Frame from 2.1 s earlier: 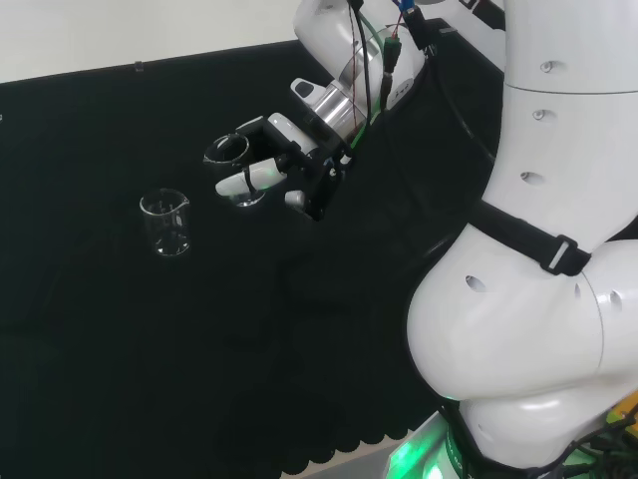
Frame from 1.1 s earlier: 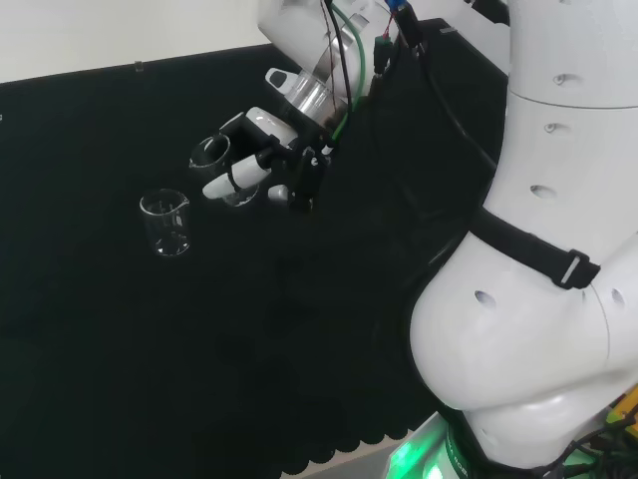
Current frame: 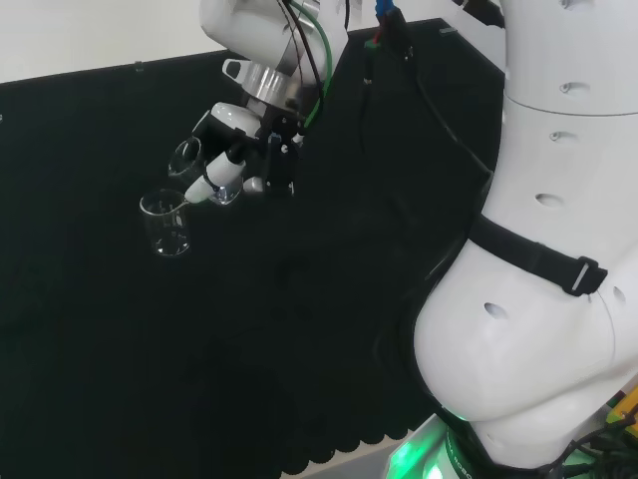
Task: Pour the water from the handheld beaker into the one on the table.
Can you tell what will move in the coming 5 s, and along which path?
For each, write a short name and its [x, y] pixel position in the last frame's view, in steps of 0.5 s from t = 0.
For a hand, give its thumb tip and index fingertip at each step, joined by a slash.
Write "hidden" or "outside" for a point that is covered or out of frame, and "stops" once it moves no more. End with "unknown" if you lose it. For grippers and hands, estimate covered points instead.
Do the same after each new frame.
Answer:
black and white robot hand: [188, 198]/[190, 143] [184, 199]/[183, 146] [183, 203]/[180, 150] [187, 206]/[181, 153] [188, 206]/[181, 153] [188, 206]/[179, 153] [188, 206]/[176, 154] [193, 208]/[176, 156] [193, 210]/[174, 158] stops

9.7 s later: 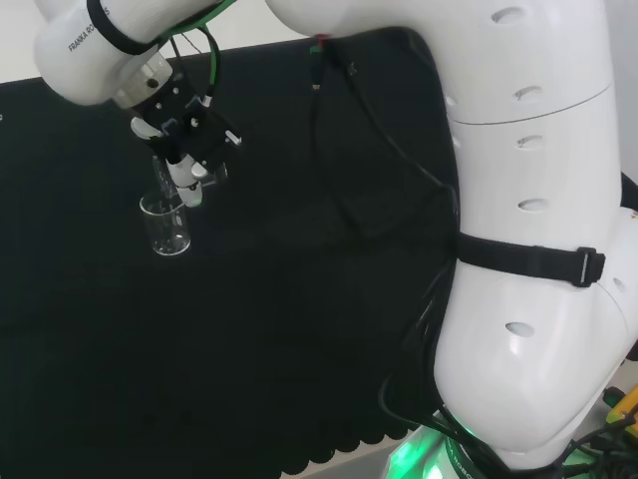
clear glass beaker: [190, 172] [186, 166] [198, 170] [197, 173] [198, 172] [198, 171] [197, 170] [195, 168] [193, 166] [194, 162] [197, 156]
black and white robot hand: [195, 205]/[163, 160] [189, 200]/[159, 153] [203, 203]/[171, 158] [201, 206]/[170, 161] [202, 205]/[171, 160] [202, 204]/[171, 159] [201, 203]/[170, 158] [199, 201]/[168, 156] [197, 200]/[166, 154] [197, 196]/[167, 149] [198, 190]/[170, 142]

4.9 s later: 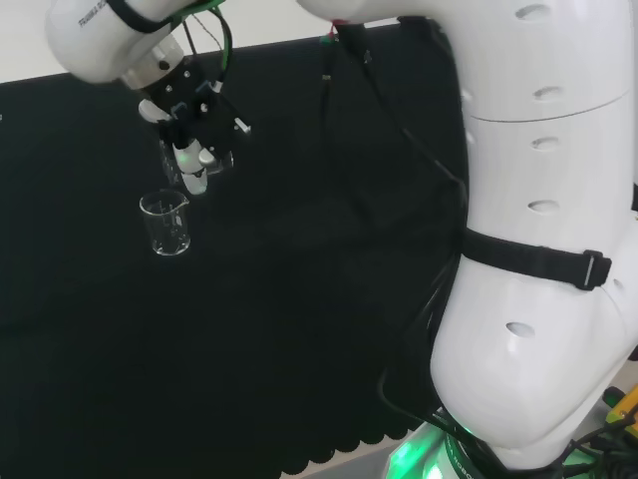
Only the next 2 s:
clear glass beaker: [196, 158] [198, 151] [200, 143] [207, 138] [210, 135]
black and white robot hand: [198, 192]/[169, 144] [196, 186]/[173, 133] [194, 178]/[177, 123] [198, 171]/[186, 116] [199, 168]/[190, 113]

